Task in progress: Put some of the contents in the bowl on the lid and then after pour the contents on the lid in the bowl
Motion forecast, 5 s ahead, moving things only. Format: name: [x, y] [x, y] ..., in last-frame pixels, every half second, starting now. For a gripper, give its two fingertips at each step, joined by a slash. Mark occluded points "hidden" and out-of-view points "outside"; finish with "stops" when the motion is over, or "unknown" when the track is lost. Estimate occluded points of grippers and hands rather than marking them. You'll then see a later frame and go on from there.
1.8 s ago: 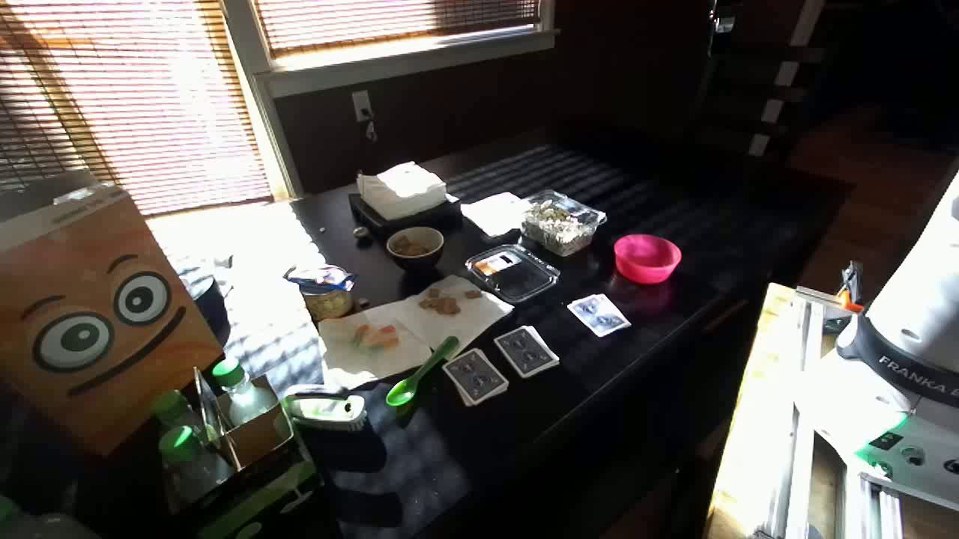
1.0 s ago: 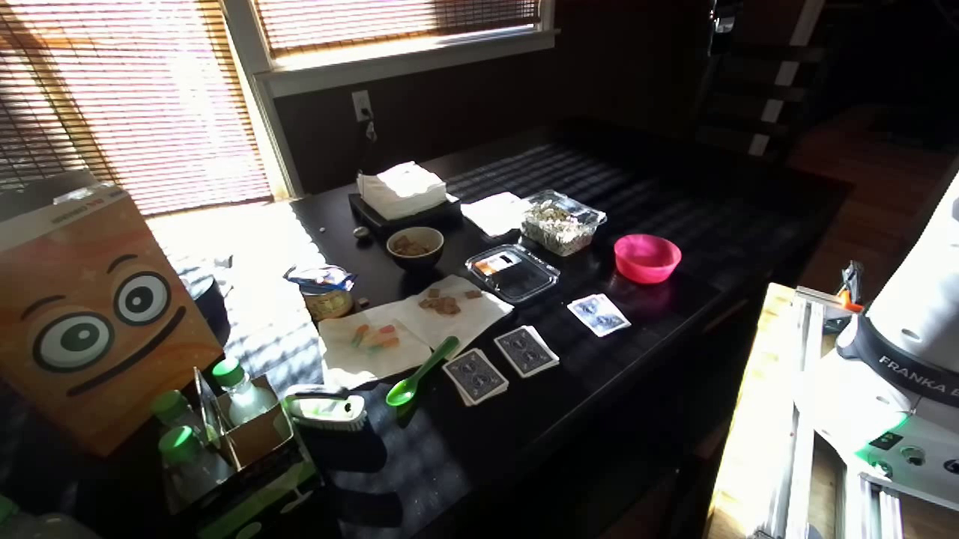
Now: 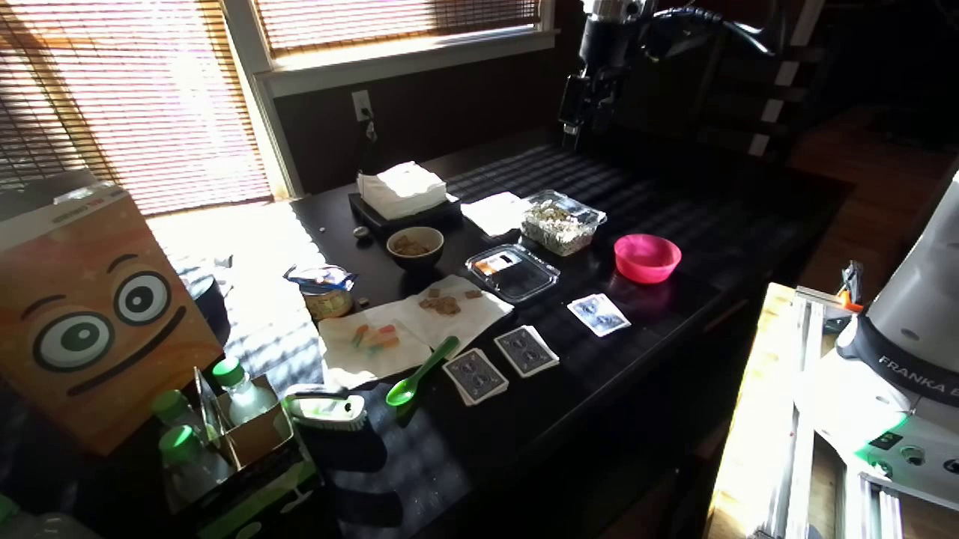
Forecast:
gripper: [598, 130]/[570, 145] [594, 147]/[567, 163] [603, 167]/[570, 182] [581, 181]/[545, 189] [572, 193]/[535, 198] [573, 205]/[535, 208] [572, 212]/[534, 212] [569, 214]/[531, 212] [569, 217]/[533, 215] [559, 216]/[535, 215] [551, 215]/[537, 215]

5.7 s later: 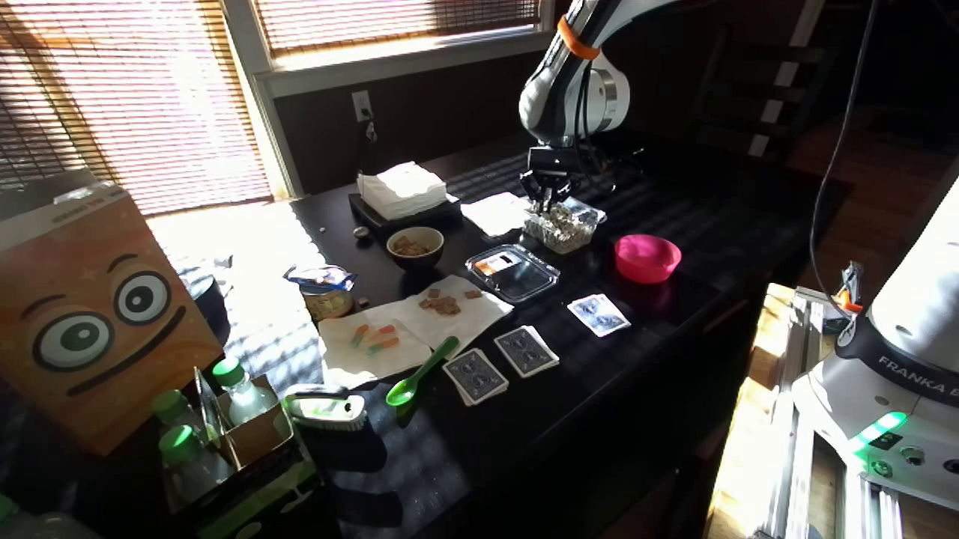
pinch of white seeds: [544, 219] [544, 219] [542, 211] [542, 201] [538, 207] [524, 229] [521, 252] [518, 263] [515, 271] stops
gripper: [546, 214]/[540, 214] [545, 213]/[541, 213] [543, 206]/[538, 206] [545, 197]/[540, 197] [541, 203]/[535, 203] [525, 225]/[519, 226] [522, 251]/[517, 253] [520, 265]/[515, 266] [516, 269]/[512, 271] [519, 269]/[509, 272] [525, 259]/[498, 269]

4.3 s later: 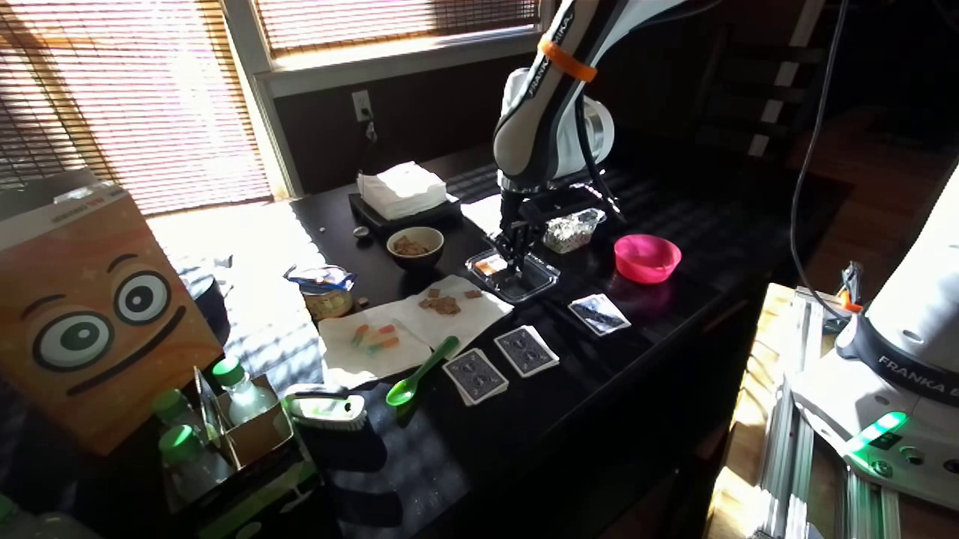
gripper: [517, 269]/[511, 271] [523, 263]/[501, 271] [531, 250]/[497, 262] [539, 245]/[507, 255] [539, 245]/[508, 254] [541, 247]/[510, 258] [549, 252]/[516, 264] [565, 253]/[528, 261] [569, 257]/[530, 264] [568, 262]/[529, 269] [556, 268]/[529, 272]

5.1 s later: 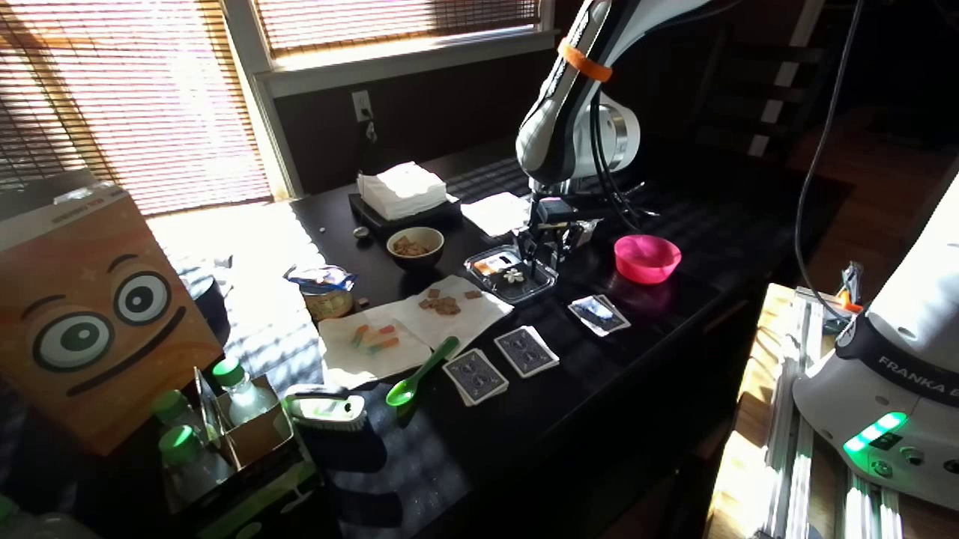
gripper: [553, 270]/[531, 273] [550, 270]/[537, 272] [542, 266]/[540, 266] [537, 266]/[537, 266] [537, 265]/[537, 265] [540, 264]/[539, 263] [540, 263]/[539, 263] [538, 262]/[538, 262] [539, 259]/[539, 259] [540, 254]/[540, 254] [541, 249]/[541, 248]

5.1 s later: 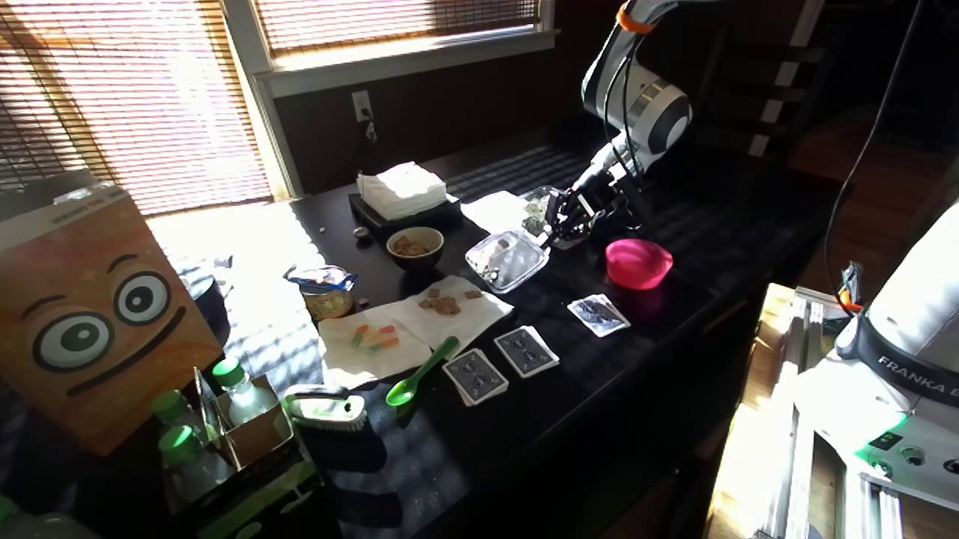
clear plastic lid with label: [506, 259] [505, 256] [504, 252] [505, 244] [511, 224] [520, 209] [529, 196] [539, 184] [551, 176] [564, 168] [571, 165]
pinch of white seeds: [499, 266] [496, 265] [492, 263] [492, 255] [499, 235] [507, 222] [516, 211] [525, 201] [536, 194] [548, 186] [550, 185]
gripper: [542, 248]/[542, 248] [540, 244]/[540, 244] [540, 240]/[540, 239] [540, 235]/[540, 234] [546, 219]/[546, 218] [561, 195]/[561, 195] [572, 180]/[572, 180] [573, 181]/[573, 180] [591, 172]/[591, 171] [598, 165]/[598, 165] [604, 163]/[604, 163]

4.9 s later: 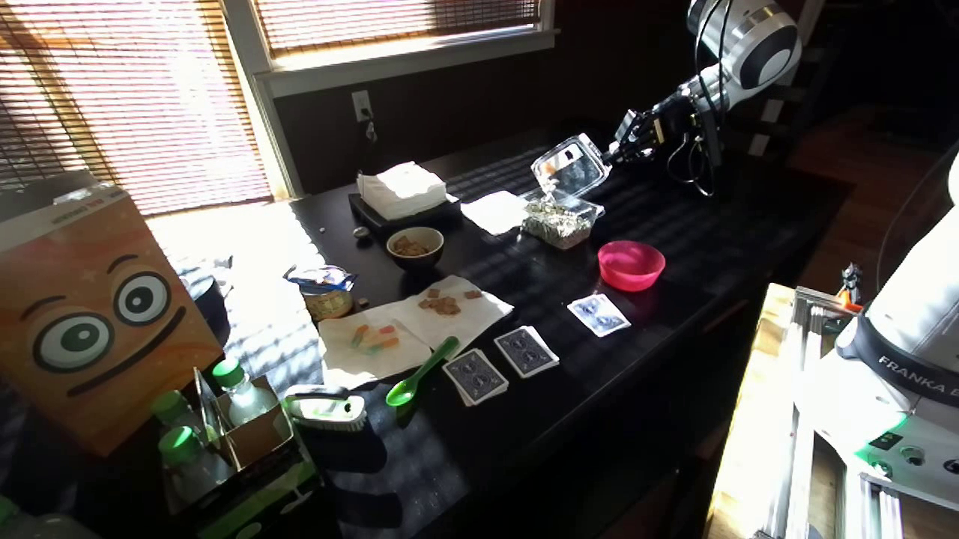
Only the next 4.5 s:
clear plastic lid with label: [571, 166] [571, 162] [572, 160] [573, 158] [575, 155] [575, 152] [574, 147] [573, 141] [574, 136] [575, 131]
pinch of white seeds: [550, 186] [552, 185] [553, 192] [554, 199] [555, 207] [556, 213] stops
gripper: [604, 165]/[604, 164] [603, 157]/[603, 157] [603, 157]/[603, 157] [603, 156]/[603, 156] [604, 154]/[604, 154] [606, 150]/[605, 150] [608, 144]/[607, 144] [608, 139]/[607, 140] [608, 135]/[607, 135] [610, 130]/[610, 130]

